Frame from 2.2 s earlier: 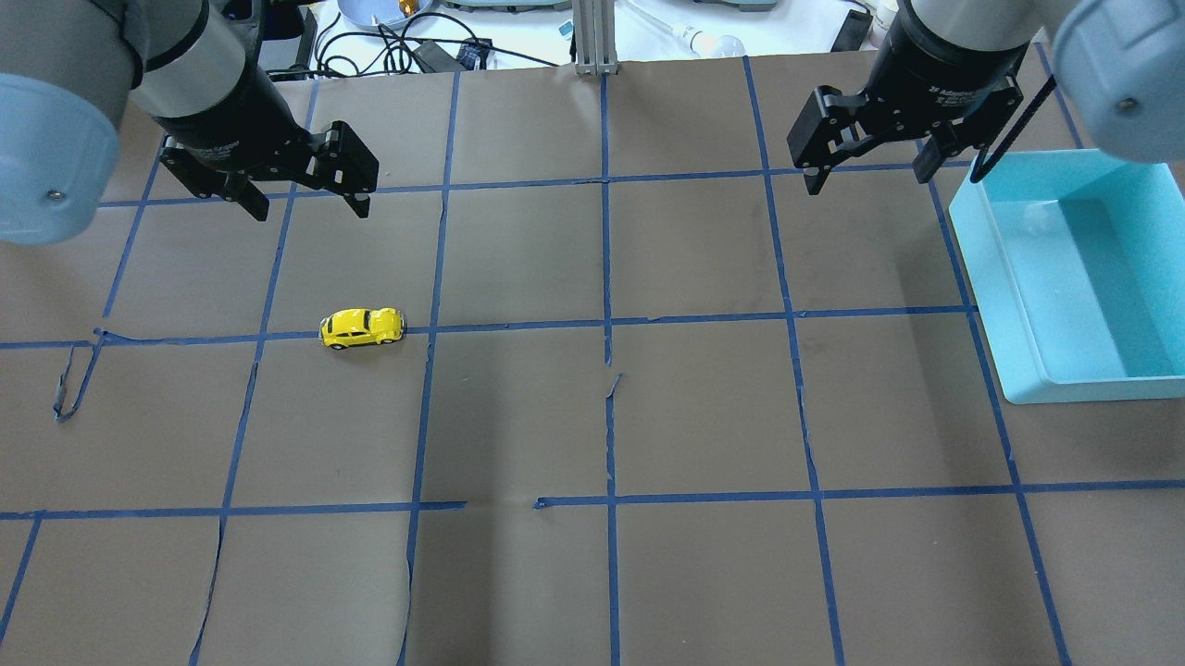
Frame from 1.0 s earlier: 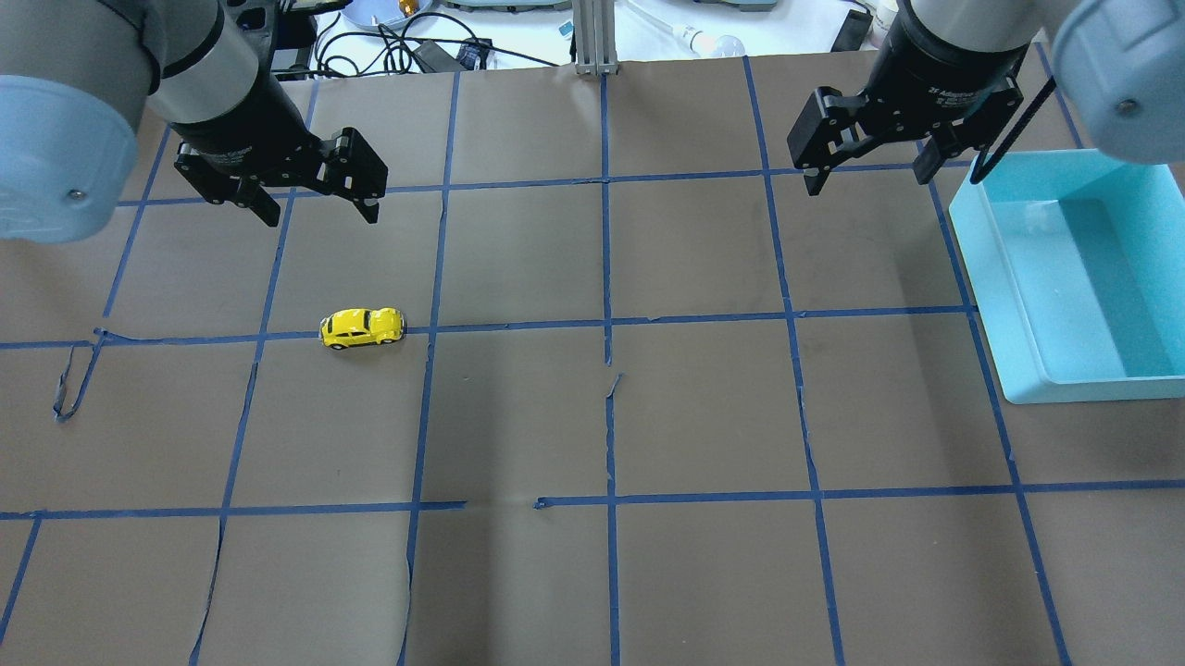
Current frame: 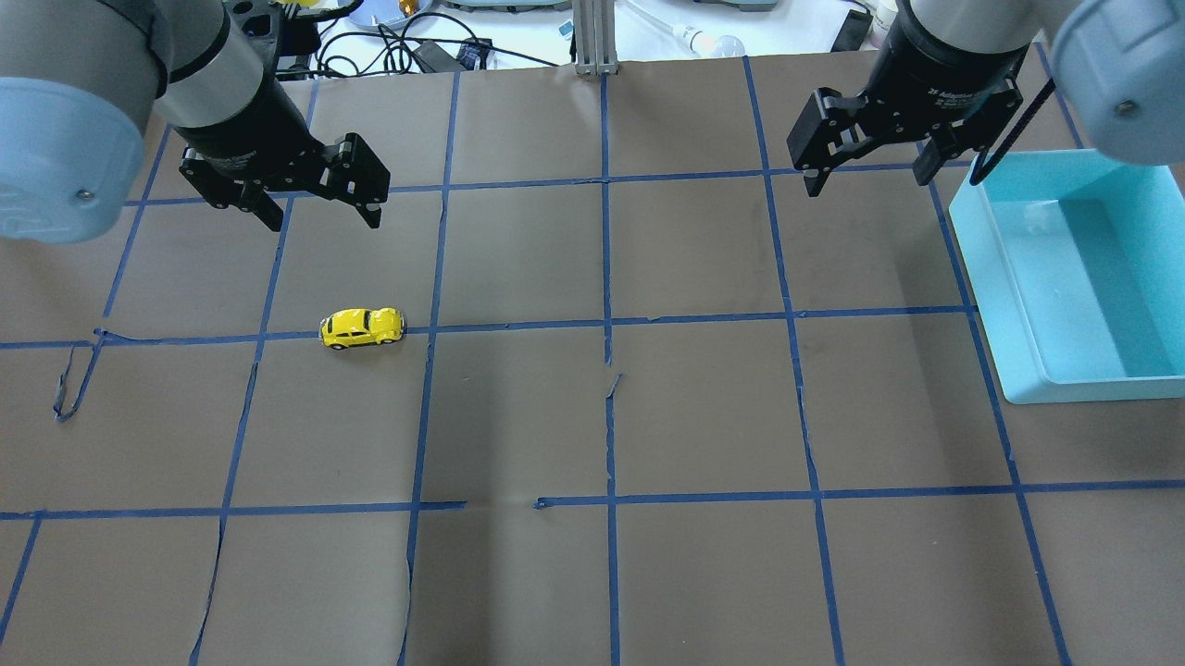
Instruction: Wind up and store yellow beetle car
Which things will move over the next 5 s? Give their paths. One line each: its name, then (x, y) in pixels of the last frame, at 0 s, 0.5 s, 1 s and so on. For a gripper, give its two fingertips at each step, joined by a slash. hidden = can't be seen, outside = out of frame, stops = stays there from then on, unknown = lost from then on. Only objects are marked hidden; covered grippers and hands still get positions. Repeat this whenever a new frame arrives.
robot's left gripper: (285, 225)/(374, 221) (286, 226)/(375, 222) (285, 225)/(374, 221) (285, 225)/(374, 221) (304, 243)/(383, 257) (338, 281)/(383, 322) (339, 274)/(362, 324) (357, 254)/(352, 311) (358, 292)/(346, 343) (365, 300)/(355, 348) (366, 307)/(357, 346)

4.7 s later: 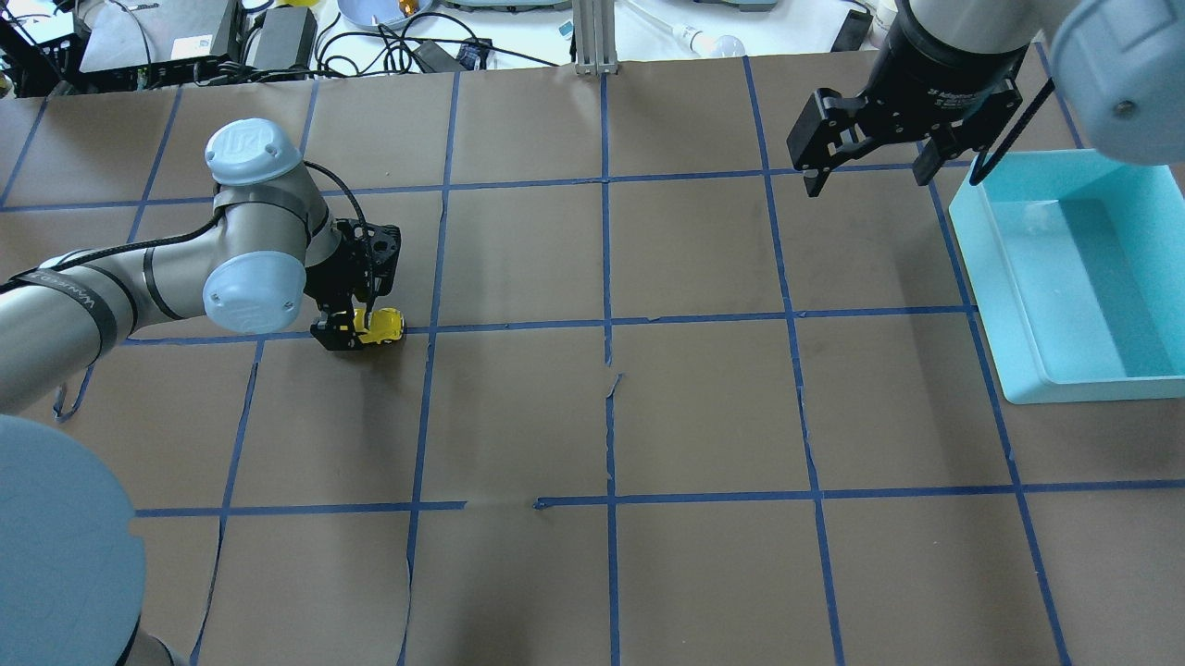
yellow beetle toy car: (363, 327) (362, 328) (354, 333) (335, 334) (317, 335) (298, 335) (286, 335) (282, 335) (274, 336) (262, 338) (249, 341)
robot's left gripper: (367, 302)/(357, 348) (364, 312)/(358, 344) (356, 321)/(351, 347) (342, 322)/(337, 348) (320, 322)/(317, 347) (299, 321)/(296, 346) (287, 320)/(282, 346) (284, 321)/(279, 347) (278, 324)/(273, 349) (266, 326)/(260, 352) (252, 329)/(246, 355)

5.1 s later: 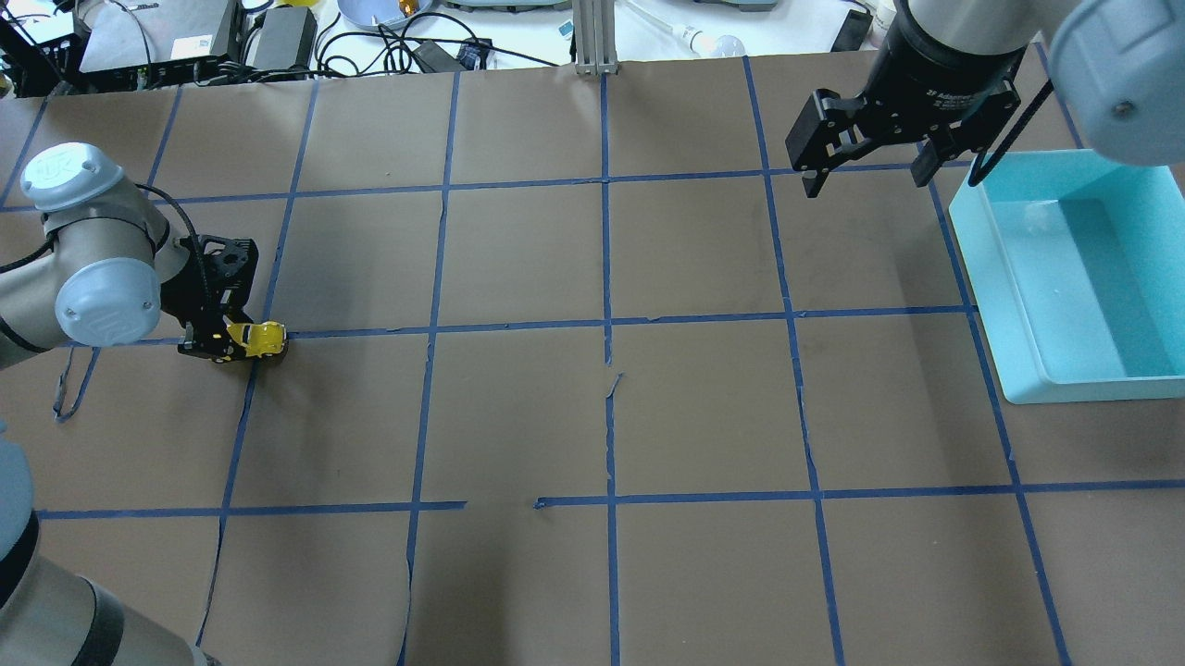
yellow beetle toy car: (246, 342) (230, 345) (221, 347) (301, 333) (530, 290) (784, 240) (871, 221) (900, 215) stops
robot's left gripper: (249, 330)/(243, 356) (234, 333)/(227, 359) (219, 337)/(211, 364) (214, 321)/(200, 374) (212, 317)/(197, 372) (212, 317)/(197, 371) (212, 317)/(198, 371) (208, 309)/(194, 364) (212, 290)/(205, 348) (250, 271)/(258, 330) (288, 261)/(324, 314)
robot's right gripper: (813, 188)/(913, 178) (813, 188)/(912, 178) (812, 188)/(912, 178) (812, 188)/(912, 178) (813, 188)/(912, 178) (812, 188)/(912, 178) (813, 188)/(912, 178) (813, 187)/(911, 176) (824, 167)/(907, 140) (868, 171)/(929, 134) (905, 220)/(951, 179)

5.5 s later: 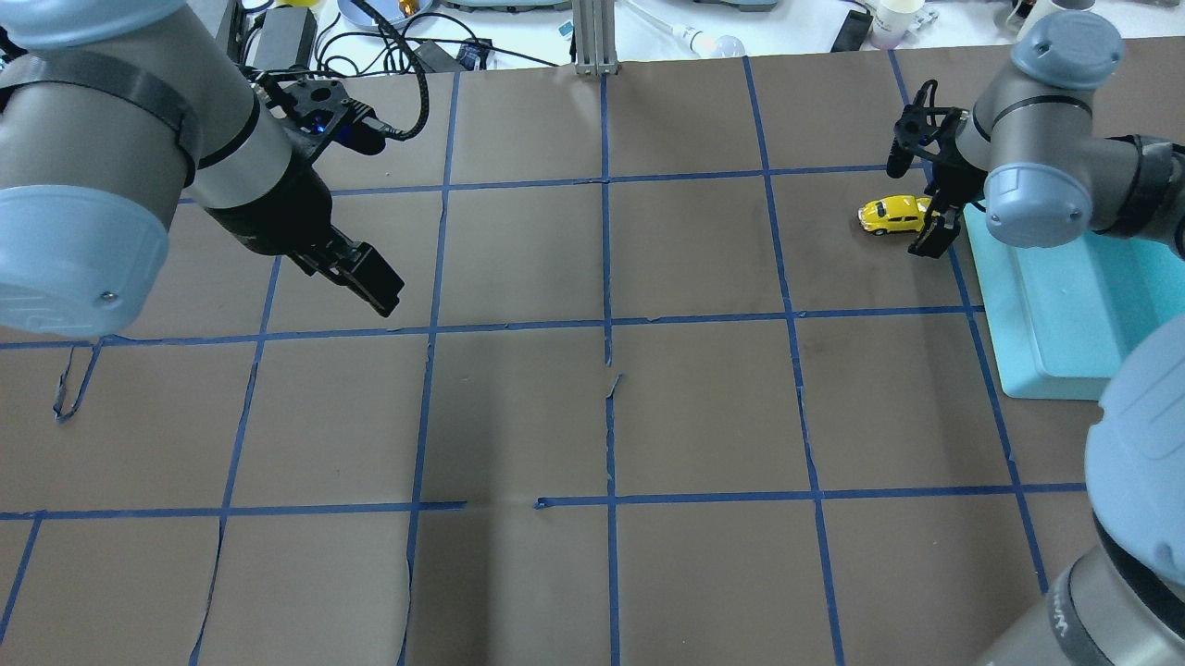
yellow beetle toy car: (900, 215) (900, 215) (900, 215) (900, 215) (902, 205) (915, 179) (984, 147) (1103, 191) (1096, 285) (1082, 317) (1076, 320)
robot's left gripper: (321, 270)/(388, 307) (309, 239)/(393, 262) (289, 212)/(380, 229) stops
robot's right gripper: (918, 246)/(934, 192) (918, 217)/(924, 160) (902, 223)/(907, 168) (896, 230)/(900, 184) (895, 221)/(897, 194) (909, 192)/(912, 164) (971, 147)/(970, 118) (1110, 204)/(1104, 174) (1105, 307)/(1099, 277) (1076, 329)/(1070, 299) (1096, 323)/(1089, 276)

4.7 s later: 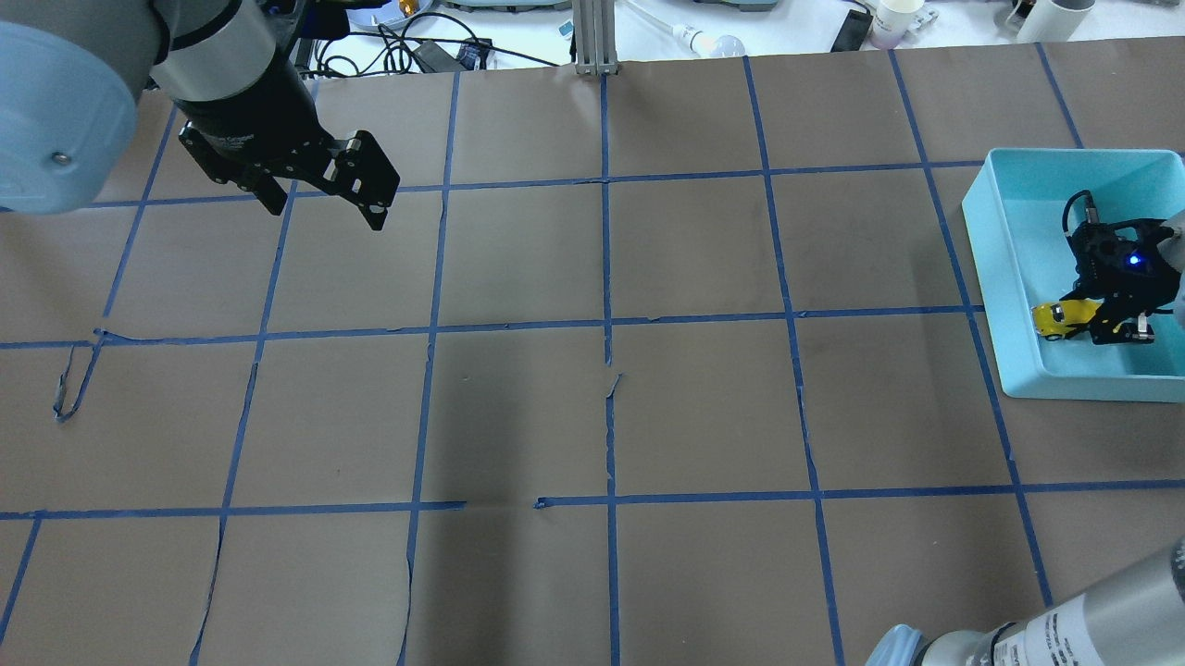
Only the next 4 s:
robot's right gripper: (1077, 330)/(1070, 299) (1120, 309)/(1114, 249) (1176, 220)/(1183, 148) (1089, 173)/(1137, 115) (868, 173)/(962, 153) (746, 196)/(850, 199) stops

